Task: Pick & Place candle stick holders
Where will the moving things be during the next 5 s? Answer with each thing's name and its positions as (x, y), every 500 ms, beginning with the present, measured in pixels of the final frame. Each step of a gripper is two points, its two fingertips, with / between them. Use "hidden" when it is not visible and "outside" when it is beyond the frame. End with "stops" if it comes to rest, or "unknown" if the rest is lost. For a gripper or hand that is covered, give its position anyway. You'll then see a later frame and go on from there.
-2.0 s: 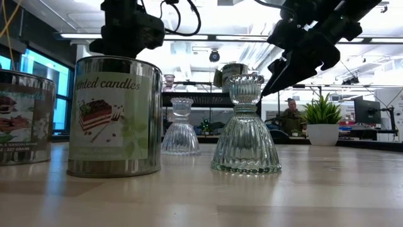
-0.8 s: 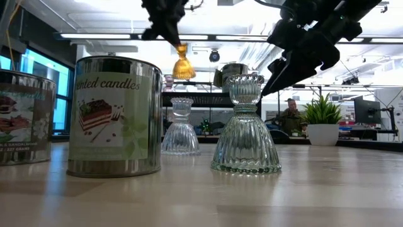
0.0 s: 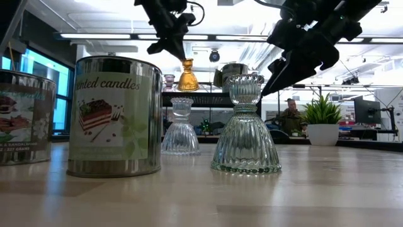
amber glass candlestick holder: (188, 76) (191, 79) stops
robot's left gripper: (185, 59)/(185, 59) (187, 64)/(187, 64) (186, 67)/(186, 67) (185, 68)/(186, 67) (186, 68)/(188, 67) (186, 68)/(189, 67) (182, 53)/(182, 53) (188, 62)/(188, 62) (203, 75)/(203, 75) (204, 72)/(204, 72) (199, 76)/(199, 76)
robot's right gripper: (269, 92)/(262, 95) (268, 91)/(261, 95) (268, 91)/(262, 95) (269, 91)/(262, 95) (271, 93)/(264, 97) (272, 94)/(265, 97) (272, 97)/(265, 99) (271, 88)/(266, 89) (278, 86)/(275, 88) (275, 81)/(273, 83) (273, 79)/(272, 81)

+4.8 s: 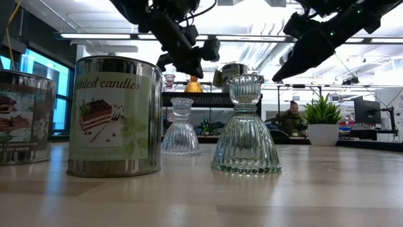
amber glass candlestick holder: (194, 82) (189, 83) stops
robot's left gripper: (201, 75)/(201, 75) (198, 83)/(198, 83) (205, 83)/(205, 83) (183, 78)/(183, 78) (188, 83)/(188, 83) (183, 82)/(183, 82) (182, 84)/(182, 84) (182, 85)/(182, 85) (185, 82)/(185, 82) (189, 83)/(189, 83) (190, 85)/(190, 85)
robot's right gripper: (273, 79)/(272, 81) (273, 78)/(272, 81) (272, 78)/(271, 80) (273, 79)/(272, 81) (273, 80)/(272, 81) (273, 79)/(271, 80) (269, 75)/(268, 76) stops

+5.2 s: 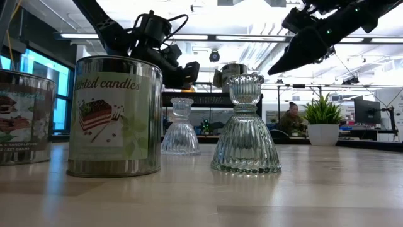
robot's left gripper: (189, 85)/(189, 85) (195, 77)/(195, 77) (189, 60)/(189, 60) (180, 64)/(180, 64) (156, 68)/(156, 68) (136, 80)/(137, 80) (103, 93)/(107, 90) (66, 92)/(67, 90) outside outside outside

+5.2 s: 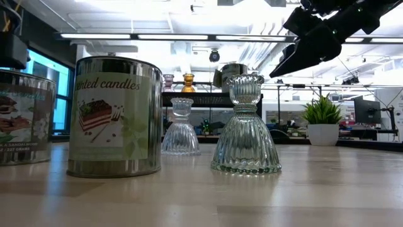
robot's left gripper: outside outside outside outside outside/(4, 52) outside/(28, 68) outside/(23, 89) outside/(23, 93) (13, 96)/(21, 95) (14, 107)/(13, 107) (18, 108)/(17, 108)
robot's right gripper: (274, 75)/(269, 77) (275, 76)/(270, 77) (276, 76)/(270, 78) (277, 76)/(271, 78) (279, 78)/(272, 80) (281, 80)/(274, 82) (285, 83)/(277, 85) (288, 84)/(279, 86) stops

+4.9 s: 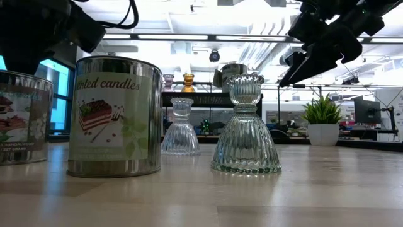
candle tin with brown label: (18, 117) (28, 118) (81, 121) (104, 122) (123, 123) (141, 124) (178, 123) (191, 124) stops
robot's left gripper: (17, 108)/(16, 107) (20, 108)/(20, 108) (66, 112)/(66, 112) (115, 103)/(115, 103) (141, 110)/(141, 110) (165, 108)/(165, 108) (177, 108)/(177, 108) (186, 103)/(186, 103) (186, 103)/(186, 103) (185, 109)/(185, 109) (186, 108)/(189, 106)
robot's right gripper: (289, 83)/(280, 86) (289, 83)/(280, 86) (287, 82)/(279, 85) (288, 82)/(279, 85) (281, 62)/(269, 65) (270, 60)/(258, 62) (255, 62)/(242, 62) (240, 86)/(225, 83) (219, 95)/(205, 88) (232, 102)/(217, 96) (231, 101)/(216, 94)

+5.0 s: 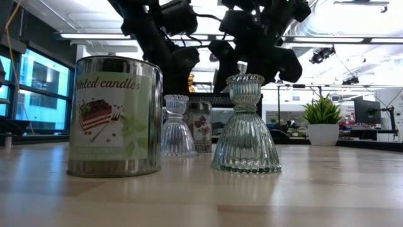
robot's left gripper: (186, 108)/(190, 106) (176, 85)/(181, 81) (151, 64)/(156, 60) (139, 54)/(143, 47) stops
robot's right gripper: (232, 101)/(216, 94) (230, 100)/(214, 93) (219, 90)/(204, 83) (221, 95)/(205, 92) (220, 97)/(203, 93) (223, 105)/(205, 100) (217, 112)/(198, 104) (212, 122)/(200, 115) (211, 121)/(204, 118) (211, 121)/(209, 120) (216, 122)/(216, 122)

